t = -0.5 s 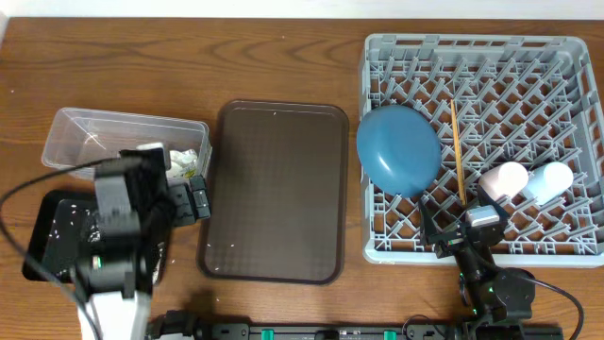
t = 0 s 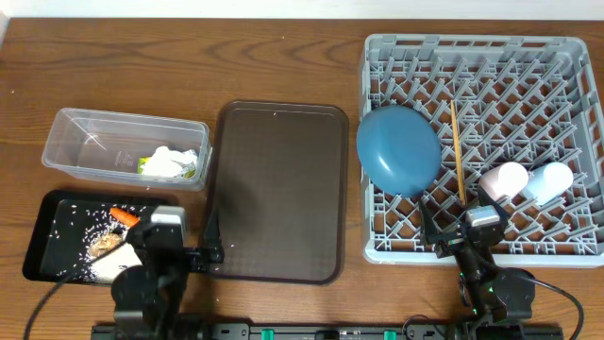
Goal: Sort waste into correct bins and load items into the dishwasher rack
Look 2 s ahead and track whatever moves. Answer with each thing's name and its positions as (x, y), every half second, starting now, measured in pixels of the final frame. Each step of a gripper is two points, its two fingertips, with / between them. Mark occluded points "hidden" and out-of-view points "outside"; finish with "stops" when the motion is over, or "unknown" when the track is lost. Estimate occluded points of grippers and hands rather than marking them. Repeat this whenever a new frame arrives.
left gripper: (155, 209)/(214, 208) (160, 207)/(217, 207) (162, 204)/(218, 204) (164, 201)/(219, 202) (166, 198)/(220, 199)

